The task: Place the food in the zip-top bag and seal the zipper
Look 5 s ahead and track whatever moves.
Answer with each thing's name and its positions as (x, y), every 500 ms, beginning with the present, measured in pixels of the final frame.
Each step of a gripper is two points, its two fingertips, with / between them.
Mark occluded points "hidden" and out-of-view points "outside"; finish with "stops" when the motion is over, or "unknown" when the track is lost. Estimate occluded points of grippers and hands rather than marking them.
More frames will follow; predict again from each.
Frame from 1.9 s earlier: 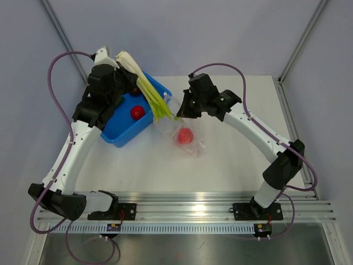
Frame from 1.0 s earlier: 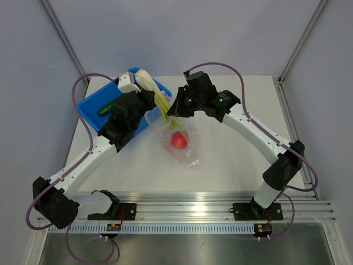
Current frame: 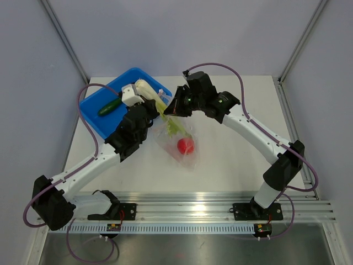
clear zip-top bag: (175, 132) (183, 140) (180, 139) (167, 128) (166, 130) (172, 138) (169, 138) (167, 139) (168, 139) (169, 140) (169, 137)
celery stalk: (162, 109) (167, 118) (160, 121) (150, 114) (151, 117) (160, 134) (157, 136) (154, 137) (155, 138) (156, 139) (157, 136)
pinkish-red peach: (185, 146) (195, 153) (195, 150) (175, 135) (175, 141) (188, 150) (187, 151) (185, 152) (185, 152) (187, 154) (186, 150)
robot's left gripper: (153, 100)/(153, 100) (159, 108)/(159, 108) (151, 114)/(151, 114) (144, 107)/(144, 107) (143, 106)/(143, 106) (135, 117)/(150, 113) (130, 113)/(146, 109) (114, 106)/(127, 100) (133, 127)/(144, 119) (137, 132)/(147, 126) (141, 134)/(141, 134)
robot's right gripper: (165, 113)/(165, 113) (167, 115)/(167, 115) (165, 118)/(165, 118) (150, 111)/(150, 111) (149, 113)/(149, 113) (151, 116)/(151, 116) (150, 116)/(150, 116) (150, 117)/(150, 117) (151, 118)/(151, 118) stops

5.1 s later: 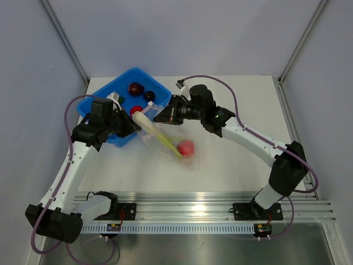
clear zip-top bag: (169, 136) (148, 125) (157, 138) (168, 130) (170, 125) (172, 127) (173, 125) (183, 120) (182, 126) (183, 128) (184, 130)
celery stalk: (158, 134) (148, 123) (161, 139) (173, 135) (175, 130) (177, 131) (178, 128) (187, 120) (184, 127) (185, 129) (186, 131)
pinkish-red peach: (186, 148) (143, 147) (157, 155) (172, 151) (178, 148) (180, 148) (182, 145) (200, 133) (199, 134) stops
robot's left gripper: (140, 128)/(140, 128) (144, 109)/(144, 109) (147, 102)/(147, 102) (156, 115)/(156, 115) (156, 112)/(156, 112) (157, 114)/(157, 114) (157, 115)/(157, 115) (155, 116)/(159, 115) (149, 111)/(156, 110) (157, 115)/(166, 115) (166, 108)/(171, 108)
robot's right gripper: (154, 120)/(154, 120) (161, 114)/(161, 114) (164, 108)/(164, 108) (177, 117)/(177, 117) (181, 111)/(181, 111) (183, 115)/(187, 115) (184, 109)/(184, 109) (182, 101)/(182, 101) (180, 108)/(180, 108) (180, 108)/(180, 108) (181, 111)/(181, 111)

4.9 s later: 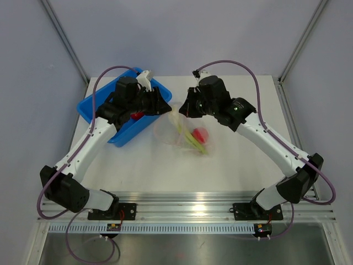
clear zip-top bag: (184, 130) (185, 131) (180, 133) (180, 133) (180, 133) (180, 133) (179, 134) (179, 134) (175, 132) (172, 131) (172, 132)
celery stalk: (186, 131) (187, 133) (184, 135) (184, 136) (184, 136) (182, 136) (182, 137) (183, 137) (179, 135) (176, 134) (176, 134)
pinkish-red peach: (200, 136) (202, 140) (198, 147) (198, 147) (198, 147) (198, 147) (199, 148) (200, 148) (197, 146) stops
red pomegranate: (137, 113) (137, 113) (137, 113) (137, 113) (137, 113) (137, 113) (136, 113) (130, 107) (124, 96) (135, 96) (152, 119)
robot's left gripper: (165, 108)/(171, 108) (169, 106)/(169, 106) (161, 101)/(174, 101) (129, 92)/(146, 91) (122, 109)/(139, 102) (125, 112)/(141, 107) (127, 115)/(142, 110) (127, 115)/(139, 111) (116, 95)/(129, 90) (125, 97)/(138, 92) (145, 117)/(160, 114)
robot's right gripper: (180, 111)/(180, 111) (182, 115)/(182, 115) (183, 111)/(183, 111) (183, 111)/(183, 111) (183, 111)/(183, 111) (179, 111)/(179, 111) (177, 112)/(177, 112) (177, 112)/(177, 112) (172, 109)/(172, 109) (162, 107)/(162, 107) (161, 107)/(161, 107)

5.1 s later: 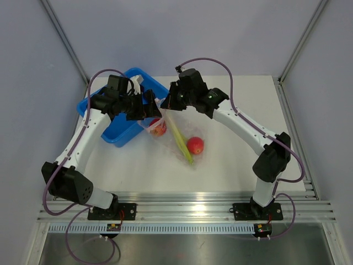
clear zip-top bag: (172, 132) (174, 132) (174, 132) (174, 133) (175, 134) (176, 135) stops
red pomegranate: (157, 127) (180, 149) (181, 149) (180, 149) (181, 150) (183, 150) stops
green cucumber: hidden hidden (111, 106) (111, 106) (111, 106) hidden hidden (114, 110) (115, 111) (115, 114) (114, 101)
robot's left gripper: (144, 118)/(161, 115) (126, 104)/(143, 100) (105, 107)/(123, 104) (107, 97)/(122, 98) (107, 104)/(121, 111) (107, 102)/(120, 110) (112, 102)/(124, 110) (117, 106)/(127, 112) (111, 105)/(124, 113) (114, 110)/(122, 114) (119, 108)/(126, 111)
robot's right gripper: (162, 106)/(162, 106) (166, 109)/(166, 109) (170, 110)/(170, 110) (171, 110)/(171, 110) (167, 112)/(167, 112) (164, 113)/(164, 113) (164, 113)/(164, 113) (164, 113)/(164, 113) stops

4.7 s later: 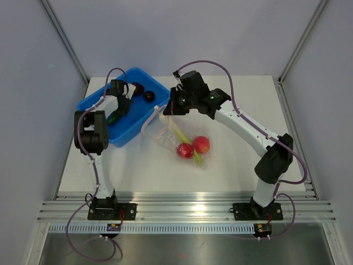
clear zip-top bag: (178, 136) (178, 135) (180, 135) (181, 135) (182, 134) (182, 134) (182, 134) (181, 134) (175, 124) (171, 118) (175, 122)
celery stalk: (180, 136) (181, 136) (183, 136) (184, 136) (183, 136) (182, 135) (181, 134) (180, 134) (174, 123) (171, 115) (174, 120)
pinkish-red peach: (201, 145) (200, 144) (201, 144) (203, 145) (200, 144) (199, 144) (198, 144) (197, 144) (181, 142) (169, 139) (177, 139)
red pomegranate: (185, 151) (186, 150) (187, 150) (188, 150) (187, 150) (186, 149) (186, 149) (185, 149) (175, 147) (166, 145) (175, 148)
green cucumber: (116, 115) (113, 94) (125, 93) (150, 106) (158, 112) (165, 128) (168, 137) (168, 137) (166, 135) (165, 135) (170, 138)
robot's left gripper: (117, 111)/(124, 114) (116, 94)/(124, 97) (120, 77)/(129, 78) (150, 103)/(155, 105) (156, 110)/(160, 112) (153, 111)/(161, 113) (141, 107)/(155, 106) (145, 121)/(156, 121) (162, 121)/(162, 121) (169, 112)/(169, 112) (170, 115)/(170, 115)
robot's right gripper: (164, 113)/(164, 113) (169, 111)/(169, 111) (173, 112)/(173, 112) (173, 112)/(173, 112) (174, 112)/(174, 112) (175, 111)/(175, 111) (176, 111)/(176, 111) (177, 111)/(177, 111) (180, 110)/(180, 110) (185, 110)/(185, 110) (185, 115)/(191, 115)

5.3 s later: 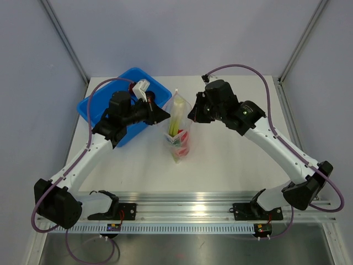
clear zip-top bag: (178, 125) (183, 129) (184, 131) (181, 130) (179, 130) (178, 130) (177, 132) (178, 134) stops
celery stalk: (176, 124) (183, 127) (184, 131) (184, 133) (183, 133) (182, 134) stops
pinkish-red peach: (183, 139) (193, 143) (197, 146) (197, 146) (196, 146) (196, 146) (197, 146) (198, 146) (200, 147) stops
red pomegranate: (181, 150) (189, 154) (192, 156) stops
green cucumber: (174, 141) (181, 143) (183, 147) (182, 147) (181, 147) stops
robot's left gripper: (170, 115)/(170, 115) (165, 109)/(172, 111) (131, 89)/(147, 86) (118, 91)/(134, 83) (124, 98)/(134, 85) (127, 95)/(135, 81) (128, 97)/(136, 84) (129, 95)/(135, 83) (128, 98)/(134, 88) (116, 89)/(125, 80) (123, 93)/(134, 87)
robot's right gripper: (190, 116)/(190, 116) (190, 116)/(190, 116) (188, 116)/(188, 116) (185, 116)/(185, 116) (183, 115)/(183, 115) (182, 115)/(182, 115) (181, 116)/(181, 116) (181, 116)/(181, 116) (180, 117)/(180, 117) (174, 116)/(174, 116) (171, 114)/(171, 114)

